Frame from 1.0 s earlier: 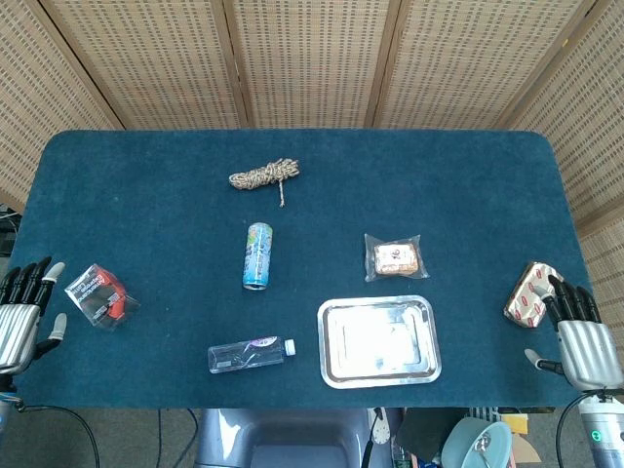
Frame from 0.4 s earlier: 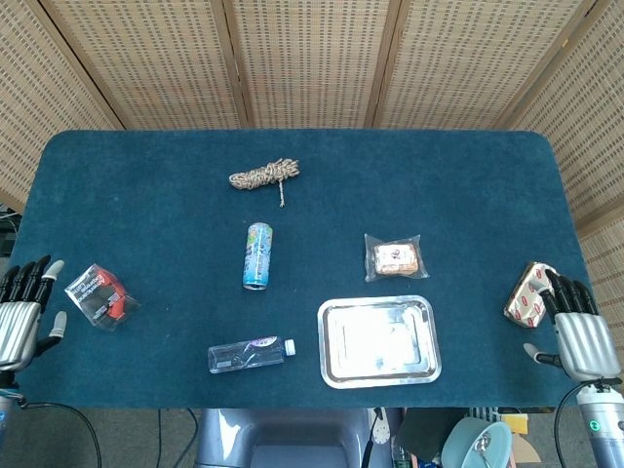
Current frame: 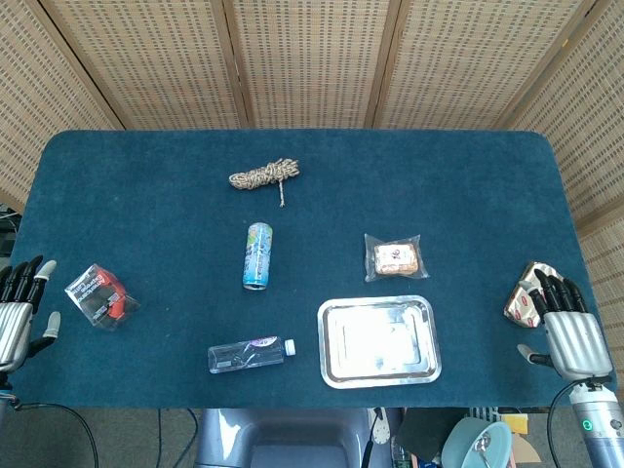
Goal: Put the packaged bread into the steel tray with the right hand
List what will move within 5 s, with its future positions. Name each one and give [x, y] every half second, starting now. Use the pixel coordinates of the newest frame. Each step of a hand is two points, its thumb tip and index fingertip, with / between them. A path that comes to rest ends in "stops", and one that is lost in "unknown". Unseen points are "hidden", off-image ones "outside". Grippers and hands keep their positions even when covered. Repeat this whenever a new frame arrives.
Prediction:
packaged bread: [395, 258] [395, 258] [395, 258] [395, 258] [395, 258] [395, 258] [395, 258] [395, 258] [398, 261] [402, 267] [402, 279]
left robot hand: [56, 313]/[54, 262] [50, 314]/[47, 261] [57, 307]/[56, 256] [61, 300]/[61, 249] [64, 295]/[64, 245] [62, 293]/[60, 244] [60, 292]/[58, 242] [55, 292]/[52, 242] [53, 292]/[50, 243] [56, 291]/[54, 242] [71, 289]/[74, 236]
right robot hand: [520, 346]/[522, 283] [483, 333]/[476, 270] [461, 320]/[449, 259] [439, 301]/[425, 243] [426, 292]/[410, 235] [412, 286]/[394, 232] [405, 282]/[386, 230] [405, 279]/[386, 229] [408, 278]/[394, 239] [413, 282]/[398, 244] [414, 297]/[400, 257]

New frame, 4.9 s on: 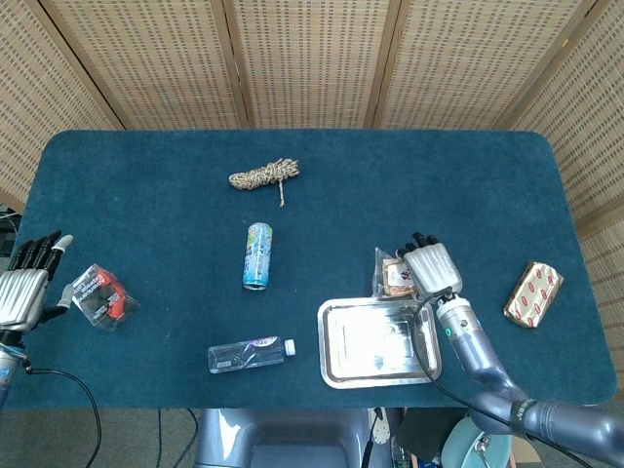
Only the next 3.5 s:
packaged bread: [402, 276] [405, 292] [404, 307] [398, 329] [394, 340] stops
left robot hand: [69, 287]/[71, 237] [77, 297]/[83, 233] [82, 298]/[90, 234] [92, 300]/[101, 238] [94, 298]/[103, 240] [91, 295]/[100, 240] [85, 294]/[92, 241] [75, 294]/[79, 244]
right robot hand: [413, 293]/[399, 254] [418, 311]/[405, 270] [418, 326]/[405, 284] [412, 348]/[399, 305] [404, 360]/[391, 315] [402, 360]/[386, 308] [413, 338]/[393, 277] [435, 318]/[418, 255]

